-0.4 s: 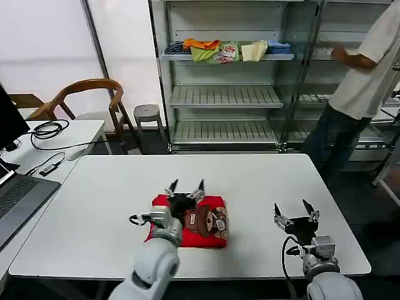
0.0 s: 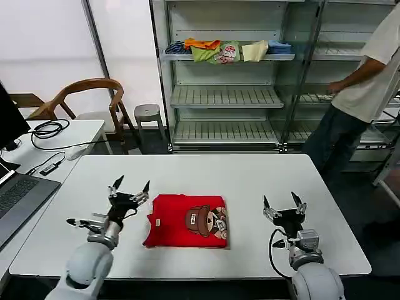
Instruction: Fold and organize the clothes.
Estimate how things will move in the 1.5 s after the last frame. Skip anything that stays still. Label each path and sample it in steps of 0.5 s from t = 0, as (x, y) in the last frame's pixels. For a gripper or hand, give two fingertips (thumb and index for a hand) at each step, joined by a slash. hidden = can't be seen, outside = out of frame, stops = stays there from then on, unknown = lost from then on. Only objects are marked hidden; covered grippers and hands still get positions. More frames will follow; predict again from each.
person's hand: (329, 86)/(327, 91) (346, 51)/(343, 55) outside outside
robot's left gripper: (128, 177)/(150, 181) (102, 179)/(125, 185) (94, 178)/(117, 185) (95, 178)/(117, 185)
robot's right gripper: (265, 193)/(288, 190) (257, 186)/(279, 182) (256, 184)/(278, 180) (255, 180)/(277, 176)

